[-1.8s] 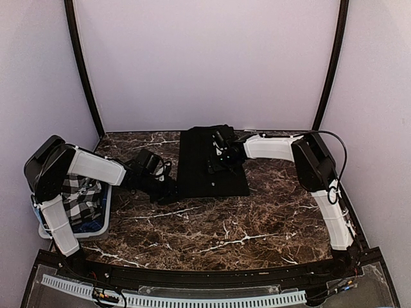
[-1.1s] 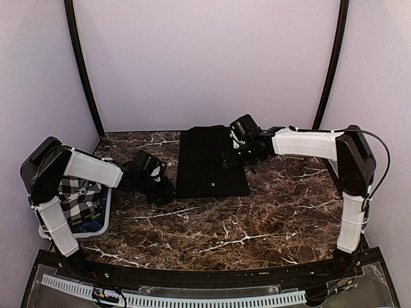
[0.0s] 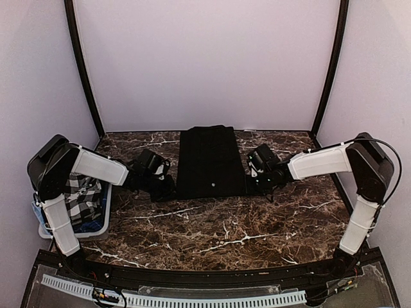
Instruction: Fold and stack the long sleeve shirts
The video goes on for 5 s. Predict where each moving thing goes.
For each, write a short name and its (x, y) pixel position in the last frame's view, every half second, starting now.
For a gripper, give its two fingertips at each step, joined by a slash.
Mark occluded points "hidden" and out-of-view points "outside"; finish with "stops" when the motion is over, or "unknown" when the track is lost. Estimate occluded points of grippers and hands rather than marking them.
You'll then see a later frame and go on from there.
black button-up shirt: (210, 164) (209, 172) (207, 181) (203, 188) (200, 187) (201, 174) (205, 177) (207, 196) (207, 189) (206, 175) (204, 173)
robot's left gripper: (178, 197)/(181, 195) (179, 197)/(179, 197) (174, 202)/(174, 202) (162, 218)/(162, 218) (160, 209)/(161, 209) (174, 164)/(174, 164) (181, 179)/(181, 179) (174, 180)/(174, 180) (172, 175)/(173, 175) (170, 158)/(170, 158) (166, 137)/(166, 137)
robot's right gripper: (243, 191)/(250, 191) (246, 195)/(247, 195) (247, 207)/(247, 207) (244, 221)/(244, 221) (240, 209)/(240, 209) (231, 154)/(231, 154) (237, 176)/(237, 176) (246, 178)/(246, 178) (244, 168)/(244, 168) (243, 150)/(243, 150) (235, 127)/(235, 127)

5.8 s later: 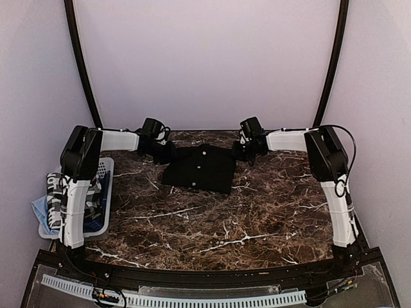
black button-up shirt: (200, 169) (202, 170) (203, 172) (204, 178) (208, 200) (208, 203) (208, 202) stops
robot's left gripper: (174, 160)/(180, 157) (165, 147)/(174, 143) (176, 164)/(181, 162) (183, 187)/(188, 186) (178, 204)/(183, 203) (191, 189)/(197, 188) (188, 177)/(194, 175) (186, 177)/(192, 175) (185, 174)/(191, 173) (173, 170)/(183, 168) (165, 187)/(175, 185)
robot's right gripper: (232, 156)/(234, 157) (228, 140)/(237, 141) (212, 155)/(215, 155) (220, 171)/(224, 171) (222, 191)/(226, 191) (219, 181)/(223, 181) (224, 180)/(229, 180) (213, 171)/(218, 171) (208, 175)/(213, 175) (218, 171)/(225, 171) (234, 203)/(238, 203)

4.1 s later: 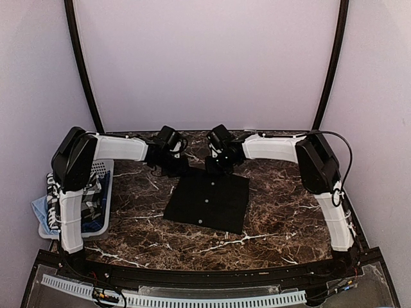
black button-up shirt: (208, 200) (208, 200) (209, 199) (210, 199) (212, 198) (208, 196) (201, 193) (194, 191) (189, 180) (182, 167) (184, 170)
robot's left gripper: (183, 174)/(190, 173) (171, 175)/(181, 173) (165, 187)/(175, 185) (166, 190)/(177, 189) (170, 196)/(180, 193) (180, 199)/(187, 197) (180, 199)/(181, 198) (167, 184)/(168, 183) (169, 166)/(170, 166) (184, 142)/(184, 141) (195, 149)/(196, 149)
robot's right gripper: (208, 173)/(214, 173) (221, 171)/(228, 171) (234, 203)/(238, 203) (236, 203)/(240, 203) (240, 197)/(244, 197) (238, 190)/(242, 191) (240, 187)/(245, 188) (227, 192)/(231, 192) (218, 191)/(222, 190) (188, 190)/(192, 191) (174, 194)/(177, 195)

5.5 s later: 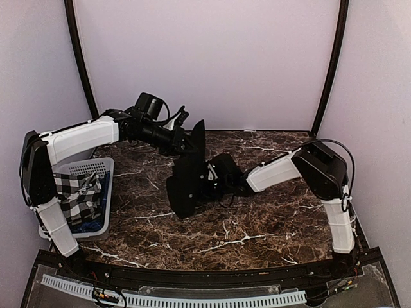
black button-up shirt: (189, 176) (201, 182) (225, 194) (224, 194) (216, 194) (202, 197) (202, 197) (202, 197) (202, 197) (202, 196) (204, 193)
robot's left gripper: (196, 152)/(196, 151) (211, 160)/(212, 160) (235, 170)/(246, 166) (180, 177)/(193, 170) (186, 210)/(193, 207) (163, 217)/(172, 215) (154, 190)/(164, 187) (160, 186)/(168, 183) (167, 180)/(170, 179) (172, 173)/(172, 173) (178, 165)/(179, 164)
robot's right gripper: (191, 192)/(195, 194) (233, 177)/(241, 180) (257, 162)/(272, 167) (257, 189)/(269, 191) (240, 197)/(249, 198) (234, 205)/(244, 205) (229, 177)/(238, 177) (224, 174)/(231, 174) (221, 172)/(226, 172) (226, 171)/(226, 171) (237, 166)/(237, 166)

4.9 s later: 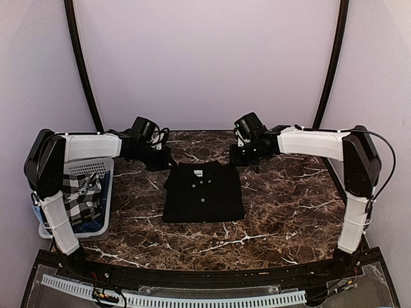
black button-up shirt: (204, 193) (207, 194) (207, 194) (208, 196) (210, 198) (211, 200) (212, 200) (212, 198) (208, 193) (205, 193) (205, 196)
robot's left gripper: (176, 167)/(176, 166) (172, 176)/(180, 173) (162, 182)/(170, 178) (172, 183)/(173, 181) (173, 194)/(173, 193) (169, 197)/(171, 196) (171, 198)/(172, 198) (174, 197)/(174, 197) (182, 197)/(182, 196) (174, 210)/(177, 207) (160, 205)/(165, 202)
robot's right gripper: (233, 161)/(233, 161) (240, 176)/(243, 177) (233, 167)/(241, 167) (181, 165)/(190, 164) (173, 173)/(183, 171) (169, 187)/(182, 184) (172, 188)/(180, 186) (177, 183)/(177, 183) (174, 160)/(174, 160) (167, 170)/(171, 170) (168, 167)/(178, 167)

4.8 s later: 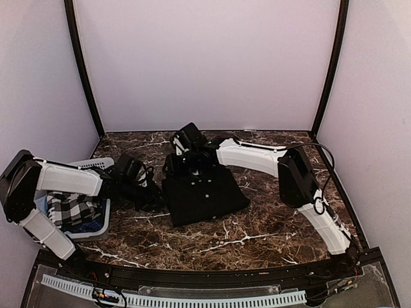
black button-up shirt: (205, 196) (205, 196) (205, 196) (205, 196) (205, 196) (205, 196) (205, 196) (205, 196) (213, 192) (237, 174) (264, 157)
robot's left gripper: (164, 206)/(169, 202) (167, 179)/(172, 176) (176, 198)/(179, 196) (175, 196)/(178, 195) (175, 193)/(177, 192) (173, 189)/(177, 187) (182, 213)/(185, 212) (172, 227)/(175, 226) (162, 189)/(167, 187) stops
robot's right gripper: (164, 170)/(174, 170) (185, 163)/(192, 163) (189, 178)/(195, 177) (201, 176)/(211, 175) (230, 209)/(236, 209) (236, 198)/(246, 199) (234, 182)/(244, 182) (228, 188)/(236, 188) (234, 186)/(234, 186) (258, 158)/(258, 158) (290, 143)/(290, 143)

